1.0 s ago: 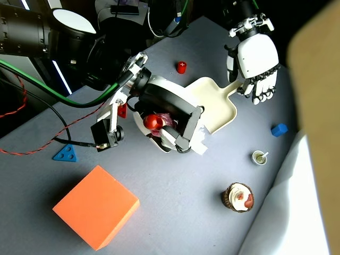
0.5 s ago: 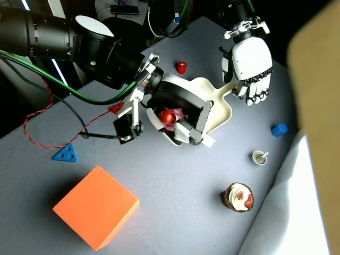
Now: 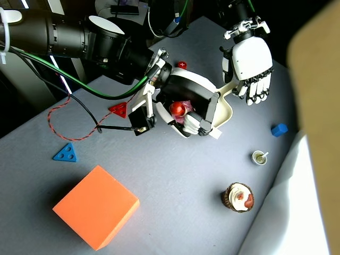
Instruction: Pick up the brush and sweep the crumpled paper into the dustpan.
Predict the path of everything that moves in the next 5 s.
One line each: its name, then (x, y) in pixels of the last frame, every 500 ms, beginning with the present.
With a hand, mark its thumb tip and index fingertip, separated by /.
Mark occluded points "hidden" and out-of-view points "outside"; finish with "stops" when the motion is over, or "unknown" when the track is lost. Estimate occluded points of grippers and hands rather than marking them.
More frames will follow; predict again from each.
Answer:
cream brush with pink-wrapped handle: (189, 114) (194, 102) (199, 107) (199, 108) (192, 116) (177, 122) (168, 125) (168, 126) (168, 125) (163, 125) (156, 126)
left robot hand: (188, 135)/(186, 116) (194, 124)/(193, 104) (199, 130)/(195, 109) (198, 132)/(193, 111) (190, 141)/(179, 120) (175, 146)/(160, 127) (165, 149)/(148, 130) (165, 150)/(147, 130) (164, 149)/(147, 129) (160, 147)/(145, 131) (154, 147)/(139, 135)
right robot hand: (226, 82)/(235, 94) (227, 82)/(235, 94) (226, 81)/(234, 94) (225, 81)/(233, 94) (225, 82)/(233, 94) (225, 82)/(233, 94) (224, 82)/(232, 94) (224, 83)/(232, 94) (221, 84)/(239, 106) (221, 83)/(242, 107) (225, 82)/(245, 104)

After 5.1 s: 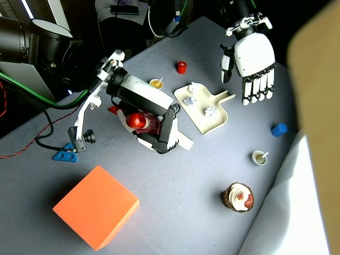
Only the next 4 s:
cream brush with pink-wrapped handle: (155, 126) (154, 128) (157, 127) (164, 120) (165, 123) (174, 123) (168, 121) (154, 129) (143, 137)
left robot hand: (152, 147)/(138, 136) (148, 148)/(154, 145) (150, 142)/(189, 153) (156, 131)/(221, 132) (155, 137)/(228, 128) (162, 129)/(232, 117) (158, 113)/(231, 103) (157, 103)/(229, 94) (157, 104)/(230, 97)

